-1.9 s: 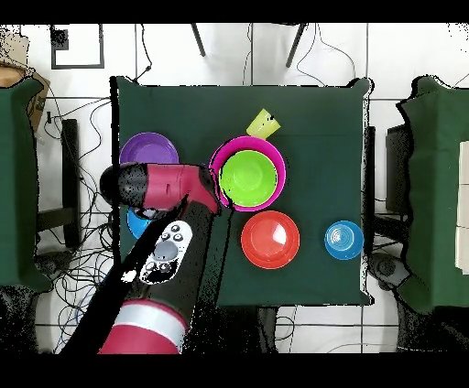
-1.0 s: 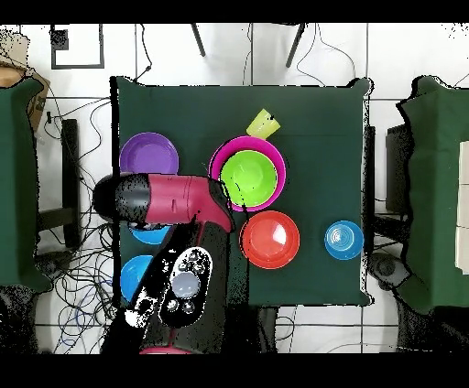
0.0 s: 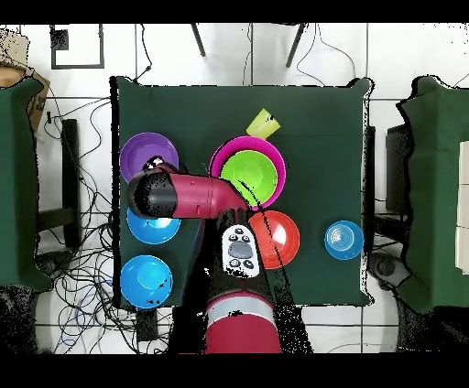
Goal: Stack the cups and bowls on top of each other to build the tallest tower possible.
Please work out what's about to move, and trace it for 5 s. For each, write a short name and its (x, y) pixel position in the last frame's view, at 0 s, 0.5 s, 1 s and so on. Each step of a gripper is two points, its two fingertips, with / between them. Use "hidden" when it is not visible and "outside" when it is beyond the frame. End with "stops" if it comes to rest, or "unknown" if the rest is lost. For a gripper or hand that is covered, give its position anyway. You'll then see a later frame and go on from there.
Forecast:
gripper: (168, 162)/(180, 172) (150, 171)/(163, 179) (137, 179)/(151, 187) (147, 180)/(160, 188) (159, 180)/(171, 188) (167, 181)/(179, 190) (171, 174)/(184, 183) (172, 168)/(184, 176) (173, 168)/(185, 176) (175, 173)/(186, 181) (177, 178)/(189, 185)

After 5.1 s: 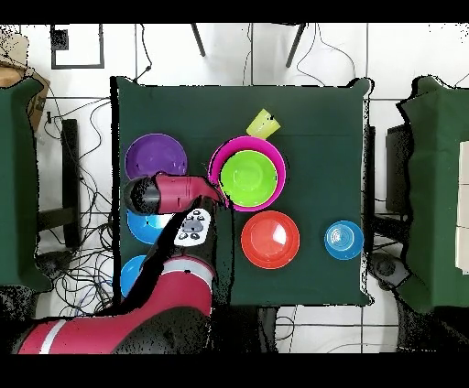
gripper: (177, 178)/(188, 186) (178, 181)/(189, 188) (178, 174)/(189, 181) (170, 163)/(182, 171) (166, 158)/(177, 167) (163, 160)/(175, 168) (161, 162)/(173, 171) (154, 167)/(166, 175) (161, 169)/(173, 177) (172, 171)/(184, 179) (177, 182)/(189, 190)

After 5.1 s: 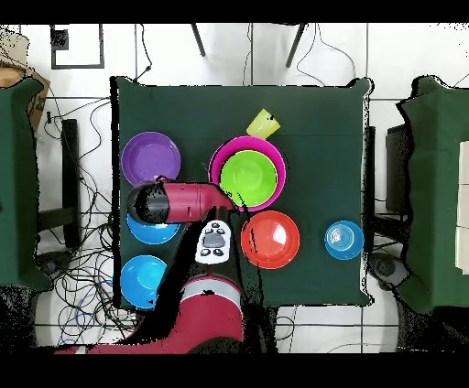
gripper: (177, 184)/(189, 191) (181, 189)/(192, 197) (181, 186)/(192, 194) (177, 191)/(188, 199) (175, 189)/(187, 197) (172, 187)/(184, 194) (167, 187)/(179, 194) (168, 186)/(180, 193) (170, 177)/(181, 185) (170, 176)/(182, 183) (171, 172)/(183, 180)

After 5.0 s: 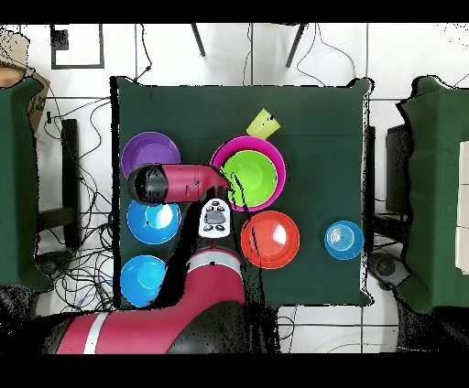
purple bowl: (151, 161) (149, 160) (149, 159) (148, 158) (148, 159) (148, 158) (147, 157) (147, 157) (147, 159) (154, 163) (167, 170)
gripper: (171, 173)/(183, 180) (166, 167)/(178, 175) (164, 166)/(175, 173) (163, 169)/(175, 176) (166, 175)/(177, 182) (165, 173)/(176, 180) (168, 172)/(171, 173) (168, 172)/(170, 173) (169, 170)/(170, 170) (177, 177)/(177, 177) (189, 187)/(189, 187)

